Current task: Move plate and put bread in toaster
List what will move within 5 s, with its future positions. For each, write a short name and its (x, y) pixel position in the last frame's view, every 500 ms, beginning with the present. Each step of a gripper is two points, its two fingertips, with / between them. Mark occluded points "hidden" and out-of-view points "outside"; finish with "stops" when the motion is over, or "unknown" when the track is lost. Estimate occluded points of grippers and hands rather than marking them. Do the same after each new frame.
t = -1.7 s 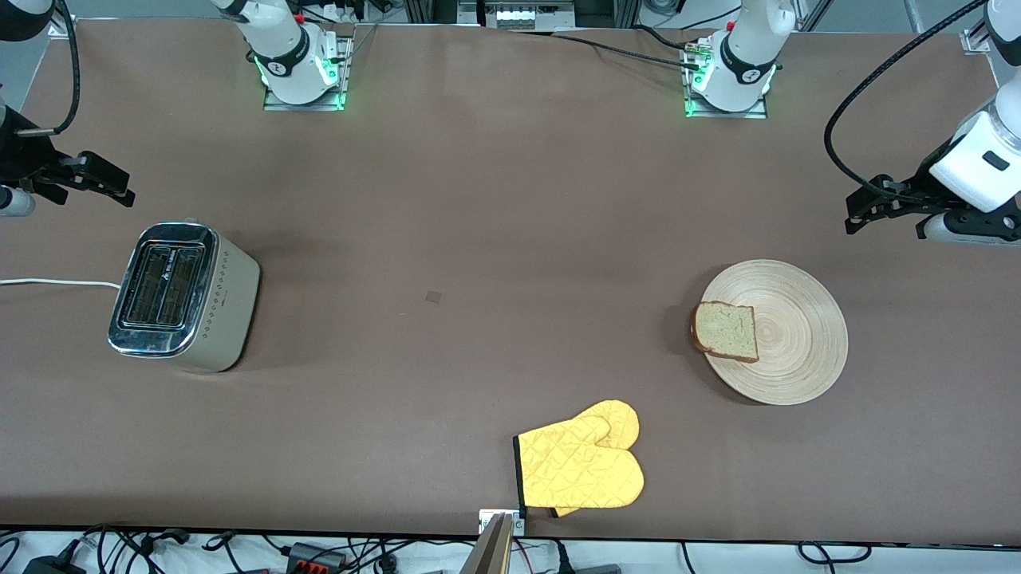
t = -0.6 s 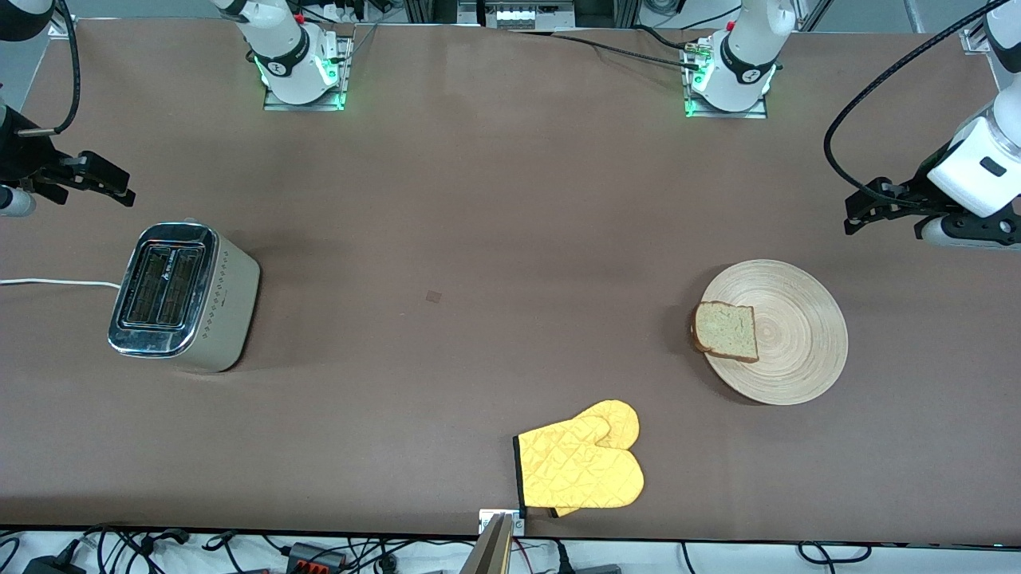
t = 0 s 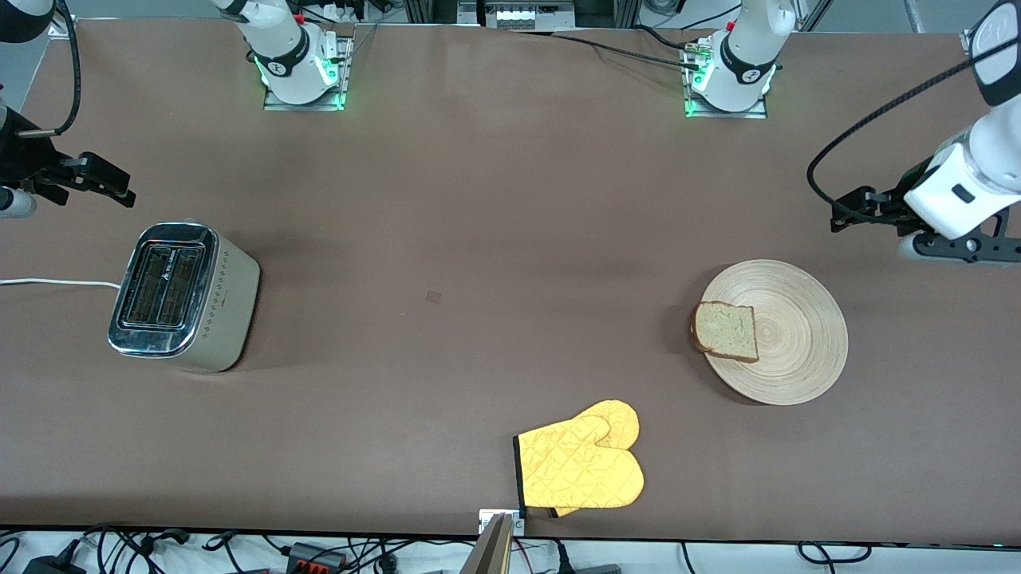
round wooden plate: (774, 332) (774, 332) (774, 332) (774, 332) (774, 332) (771, 329) (768, 325) (758, 318) (682, 291) (563, 308) (494, 303)
slice of bread: (724, 330) (724, 330) (724, 330) (724, 330) (724, 330) (722, 331) (719, 332) (710, 329) (627, 286) (507, 304) (440, 303)
robot's left gripper: (834, 226)/(895, 231) (858, 238)/(912, 237) (897, 267)/(939, 275) (913, 291)/(928, 299) (853, 315)/(858, 321) (848, 326)/(851, 331) (830, 330)/(831, 332) (823, 318)/(823, 319) (742, 313)/(742, 315) (623, 329)/(624, 330) (549, 316)/(550, 317)
robot's right gripper: (68, 200)/(130, 202) (68, 200)/(130, 202) (70, 201)/(131, 204) (70, 202)/(131, 204) (71, 202)/(132, 204) (77, 205)/(137, 207) (144, 223)/(202, 218) (176, 228)/(234, 219) (194, 231)/(252, 219) stops

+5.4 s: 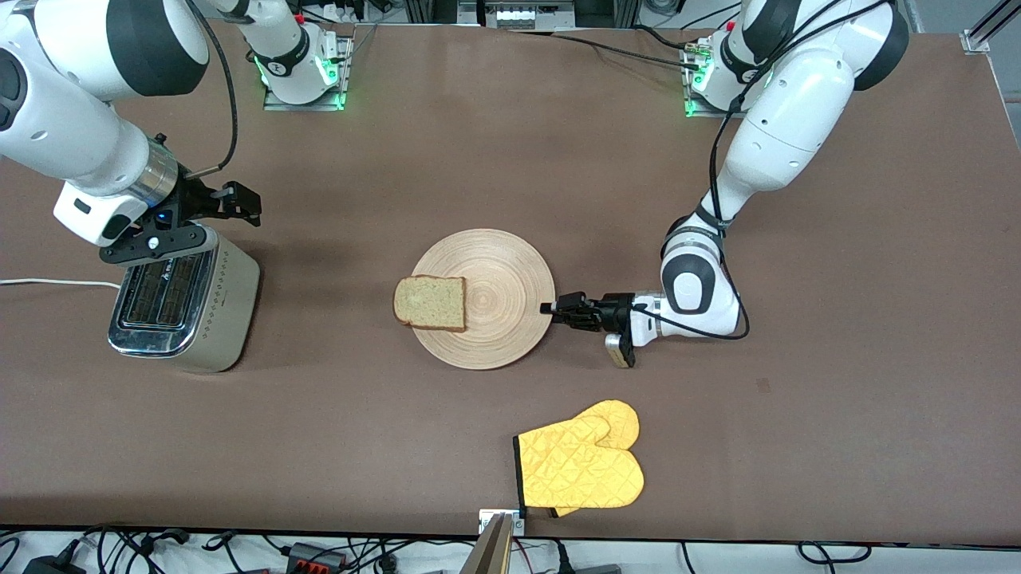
slice of bread: (431, 303) (432, 303) (432, 303) (432, 303) (432, 303) (432, 303) (432, 303) (375, 295) (286, 281) (197, 268) (148, 271)
robot's left gripper: (540, 309)/(545, 316) (595, 306)/(603, 330) (665, 294)/(679, 323) (746, 289)/(782, 319) (831, 292)/(884, 320) (851, 258)/(913, 272) (853, 221)/(920, 229) (851, 205)/(914, 211) (849, 203)/(912, 210) stops
robot's right gripper: (198, 233)/(254, 222) (219, 245)/(273, 234) (280, 263)/(327, 251) (350, 288)/(390, 279) (374, 305)/(409, 298) (387, 306)/(416, 299) (391, 305)/(414, 300) (403, 302)/(409, 301) (276, 290)/(281, 289) (150, 256)/(156, 256) (106, 257)/(114, 256)

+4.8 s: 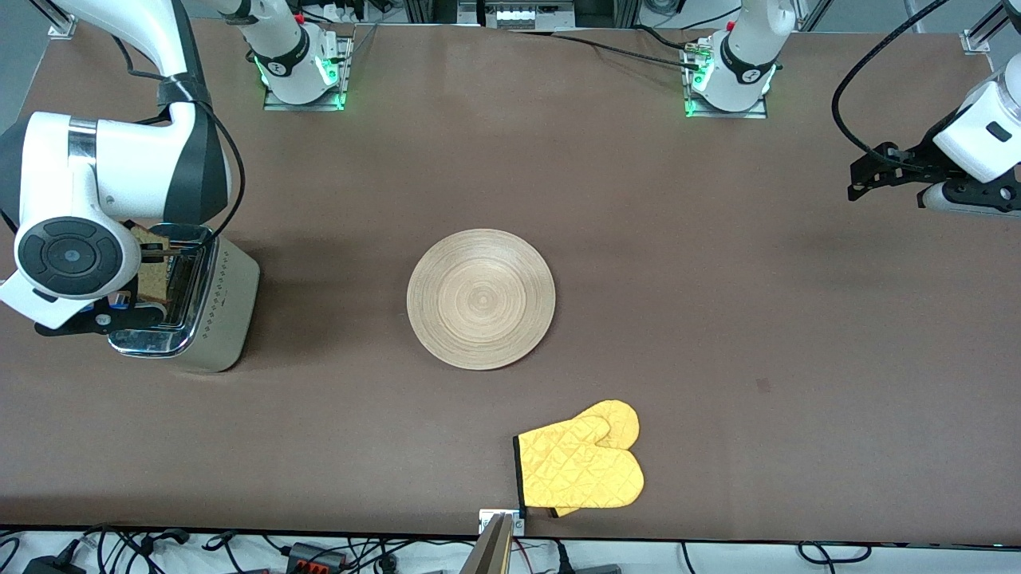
slice of bread: (145, 268) (155, 276) (162, 282) (167, 283) (171, 284) stops
robot's right gripper: (107, 254)/(114, 254) (115, 265)/(122, 265) (125, 274)/(132, 274) (131, 266)/(138, 266) (141, 270)/(148, 270) (141, 273)/(151, 273) (120, 272)/(175, 273) (110, 272)/(176, 273) (102, 279)/(166, 281) (57, 286)/(119, 291) (54, 266)/(115, 271)

